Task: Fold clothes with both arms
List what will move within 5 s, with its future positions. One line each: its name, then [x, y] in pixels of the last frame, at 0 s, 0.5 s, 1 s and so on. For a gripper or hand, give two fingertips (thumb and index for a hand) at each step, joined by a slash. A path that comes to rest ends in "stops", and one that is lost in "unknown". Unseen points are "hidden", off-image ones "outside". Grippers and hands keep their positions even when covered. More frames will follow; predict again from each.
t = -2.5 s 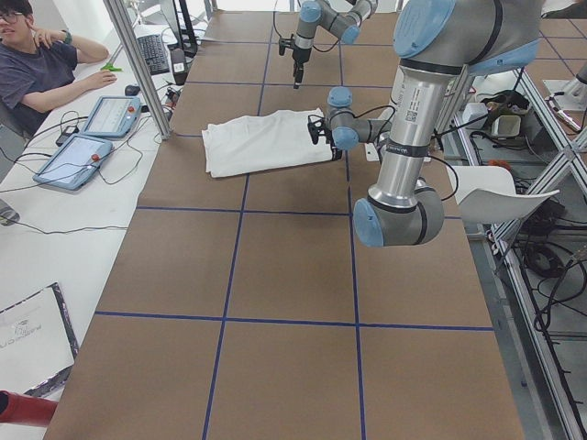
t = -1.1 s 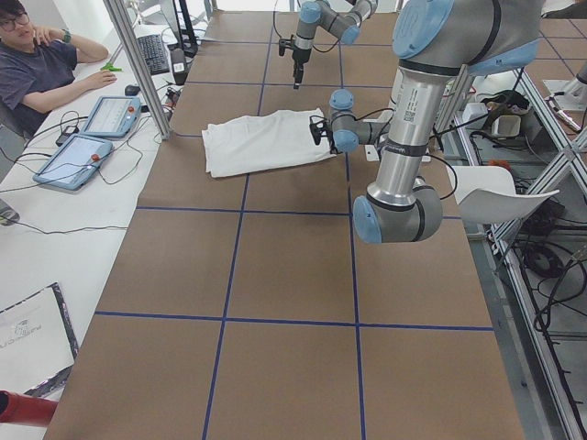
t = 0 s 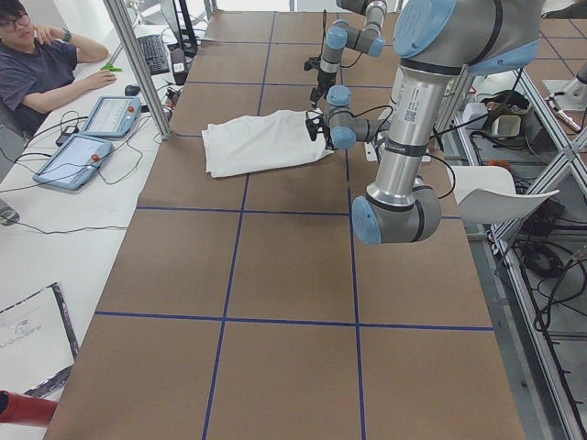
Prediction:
white cloth garment: [266, 142] [266, 142] [266, 142] [266, 142] [266, 142] [266, 142] [274, 141] [281, 139] [288, 138] [281, 139] [276, 142]
human hand (with wristwatch) on the left: [34, 28]/[39, 44] [35, 28]/[40, 44] [35, 28]/[41, 43] [36, 28]/[41, 43] [36, 28]/[41, 43] [36, 28]/[40, 43] [39, 25]/[40, 33] [43, 22]/[40, 23] [46, 18]/[40, 14] [40, 15]/[33, 8] [40, 15]/[32, 7]
robot's left gripper: [327, 148]/[327, 148] [327, 148]/[327, 148] [327, 147]/[327, 147] [327, 146]/[327, 146] [327, 147]/[327, 146] [327, 146]/[327, 146] [330, 139]/[330, 138] [339, 124]/[339, 124] [336, 117]/[336, 117] [308, 119]/[308, 119] [277, 127]/[277, 127]
robot's right gripper: [313, 107]/[324, 99] [318, 116]/[330, 110] [316, 118]/[329, 113] [314, 120]/[326, 116] [314, 121]/[325, 118] [318, 120]/[319, 119] [319, 113]/[320, 113] [335, 97]/[336, 97] [340, 88]/[340, 88] [319, 90]/[319, 90] [286, 98]/[286, 98]

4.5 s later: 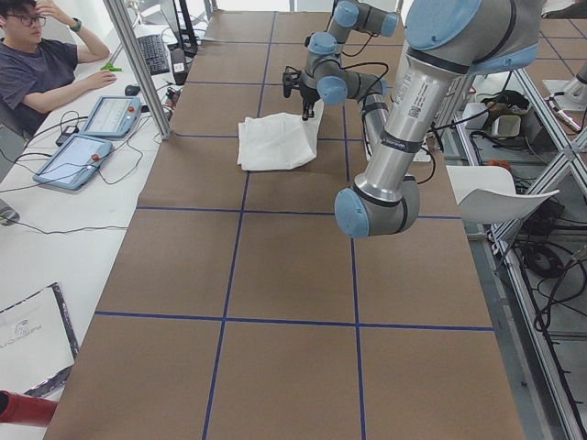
white cloth garment: [281, 139] [275, 142] [270, 144] [266, 145] stops
human hand (with wristwatch) on the left: [39, 15]/[32, 7] [40, 15]/[32, 7] [40, 15]/[31, 6] [38, 15]/[29, 6] [37, 14]/[28, 6] [36, 11]/[27, 5] [36, 12]/[26, 6] [35, 21]/[25, 12] [34, 29]/[24, 18] [34, 34]/[24, 21] [35, 35]/[26, 22]
robot's left gripper: [305, 119]/[305, 119] [274, 128]/[274, 128] [248, 143]/[248, 142] [236, 149]/[236, 149] [232, 152]/[232, 152] [231, 152]/[231, 152] [230, 151]/[232, 144] [235, 154]/[242, 138] [233, 157]/[244, 141] [210, 174]/[228, 159] [198, 228]/[220, 210]
robot's right gripper: [315, 90]/[316, 90] [283, 99]/[283, 99] [261, 111]/[261, 110] [254, 118]/[255, 118] [253, 119]/[253, 119] [250, 117]/[251, 116] [243, 111]/[251, 106] [242, 104]/[251, 94] [248, 83]/[253, 73] [263, 47]/[262, 37] [282, 19]/[279, 10]

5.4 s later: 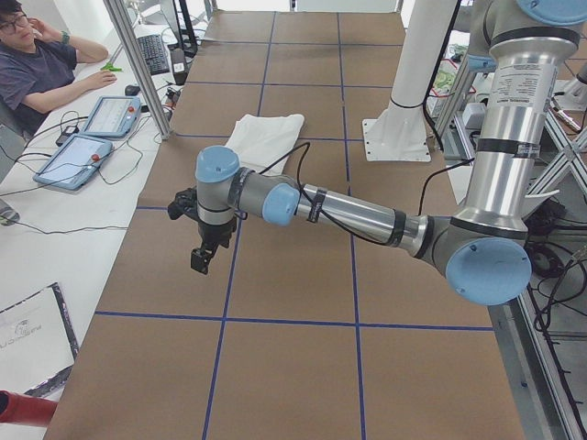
robot's left gripper: [204, 271]/[224, 247] [238, 308]/[252, 280] [246, 306]/[257, 276] [247, 301]/[259, 272] stops

